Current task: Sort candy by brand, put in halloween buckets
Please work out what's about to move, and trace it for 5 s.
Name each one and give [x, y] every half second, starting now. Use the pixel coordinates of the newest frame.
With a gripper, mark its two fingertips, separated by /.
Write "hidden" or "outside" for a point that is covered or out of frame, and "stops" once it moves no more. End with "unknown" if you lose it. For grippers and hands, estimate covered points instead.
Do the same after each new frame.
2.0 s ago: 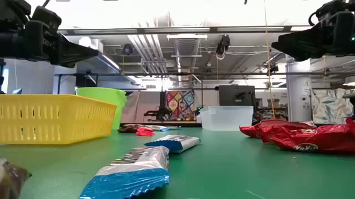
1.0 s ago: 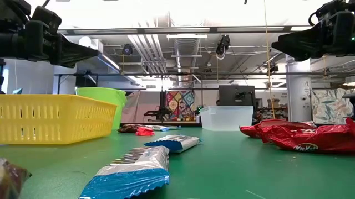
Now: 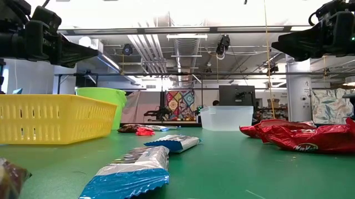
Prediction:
robot's left gripper: [98, 54]/[98, 54] [98, 54]/[98, 54] [98, 54]/[98, 54] [97, 30]/[97, 30] [101, 16]/[101, 16] [9, 22]/[9, 22] outside outside outside outside outside
robot's right gripper: [276, 48]/[269, 53] [276, 48]/[269, 53] [276, 48]/[269, 53] [279, 27]/[270, 42] [269, 38]/[272, 48] [264, 45]/[268, 53] stops

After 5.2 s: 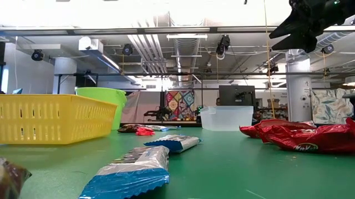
brown candy bar: hidden hidden [50, 98] [37, 132] stops
red KitKat bar: [260, 131] [260, 131] [260, 131] [260, 131] [260, 131] [260, 131] [255, 123] [245, 104] [235, 85] [228, 96] [221, 108]
robot's left gripper: outside [70, 49]/[73, 48] [50, 83]/[56, 82] [90, 50]/[89, 44] [137, 1]/outside [119, 6]/[118, 0] [114, 4]/outside [117, 10]/[116, 5] [118, 13]/[117, 8] [119, 12]/[119, 7] [120, 16]/[120, 10]
robot's right gripper: [266, 46]/[268, 55] [266, 46]/[268, 55] [266, 46]/[268, 55] [263, 44]/[268, 56] [251, 37]/[256, 56] [257, 82]/[267, 88] [253, 129]/[263, 127] [253, 130]/[254, 130] [224, 81]/[225, 81] [219, 84]/[220, 84] [218, 100]/[223, 99]

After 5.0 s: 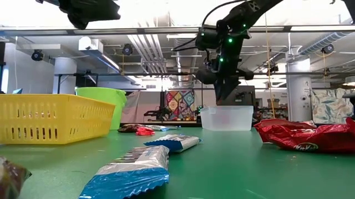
white and blue Hershey's bar: hidden hidden hidden hidden hidden hidden [208, 19] [201, 10] [203, 8] [186, 50] [144, 120]
robot's left gripper: [120, 16]/[120, 10] [119, 14]/[118, 7] [119, 13]/[118, 7] [119, 13]/[118, 6] [119, 12]/[118, 6] [116, 4]/outside outside [184, 3]/outside outside [175, 9]/[175, 9] [140, 34]/[140, 34]
robot's right gripper: [218, 100]/[223, 99] [227, 77]/[231, 81] [297, 111]/[297, 111] [300, 130]/[300, 129] [297, 136]/[297, 135] [244, 91]/[244, 93] [195, 6]/[194, 12] outside/[190, 1] outside outside/[185, 11] [186, 43]/[185, 59]

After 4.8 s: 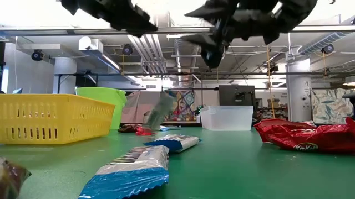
white and blue Hershey's bar: [159, 112] [121, 132] [121, 132] [120, 132] [119, 132] [138, 122] [163, 105] [168, 113] [172, 126] [171, 131] [175, 132]
small red candy packet: [145, 131] [145, 131] [145, 131] [145, 131] [148, 132] [152, 131] [159, 132] stops
robot's left gripper: [152, 29]/[152, 29] [142, 32]/[142, 32] [137, 23]/[137, 23] [130, 11]/[130, 11] [130, 13]/[130, 13] [130, 15]/[130, 15] [125, 33]/[125, 33] [125, 43]/[125, 43] [133, 39]/[133, 39] [142, 26]/[142, 26] [141, 12]/[141, 12]
robot's right gripper: [185, 19]/[182, 37] [177, 67]/[178, 76] [133, 102]/[138, 105] [123, 130]/[129, 129] [130, 133]/[131, 133] [152, 115]/[152, 115] [167, 89]/[167, 89] [170, 98]/[170, 98] [180, 110]/[179, 110] [180, 118]/[174, 114] [180, 137]/[174, 137]

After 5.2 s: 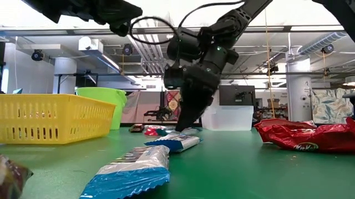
white and blue Hershey's bar: [179, 132] [186, 132] [186, 133] [184, 133] [181, 129] [178, 111] [174, 90] [169, 59] [161, 49] [149, 56] [108, 74]
robot's left gripper: [141, 12]/[141, 12] [140, 14]/[140, 14] [140, 11]/[140, 11] [142, 7]/[142, 7] [140, 13]/[140, 13] [141, 38]/[141, 38] [151, 55]/[151, 55] [154, 49]/[143, 47] [153, 41]/[152, 41] [138, 47]/[138, 47] [106, 67]/[106, 67]
robot's right gripper: [183, 135]/[183, 137] [180, 119]/[180, 122] [185, 119]/[183, 122] [182, 136]/[181, 135] [180, 136]/[180, 135] [175, 104]/[175, 104] [170, 81]/[170, 81] [167, 55]/[167, 55] [161, 43]/[161, 44] [162, 40]/[163, 54] [163, 41]/[166, 55]

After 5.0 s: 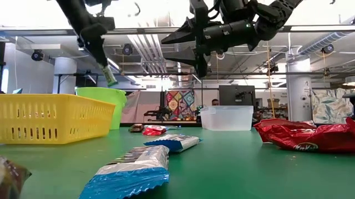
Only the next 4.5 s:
red KitKat bar: [286, 129] [286, 129] [286, 129] [286, 129] [291, 129] [296, 129] [300, 129] [301, 129] [300, 129] [278, 103]
robot's left gripper: [106, 67]/[106, 67] [101, 80]/[103, 79] [117, 54]/[118, 51] [113, 37]/[112, 32] [117, 35]/[115, 30] [117, 36]/[116, 30] [117, 35]/[116, 30] [117, 37]/[116, 31] [117, 37]/[116, 31] [120, 37]/[119, 32]
robot's right gripper: [163, 41]/[166, 55] [164, 47]/[167, 60] [177, 83]/[187, 89] [265, 64]/[271, 77] [296, 109]/[298, 111] [284, 122]/[287, 124] [280, 120]/[280, 120] [271, 111]/[273, 113] [273, 132]/[276, 133] [272, 116]/[272, 117]

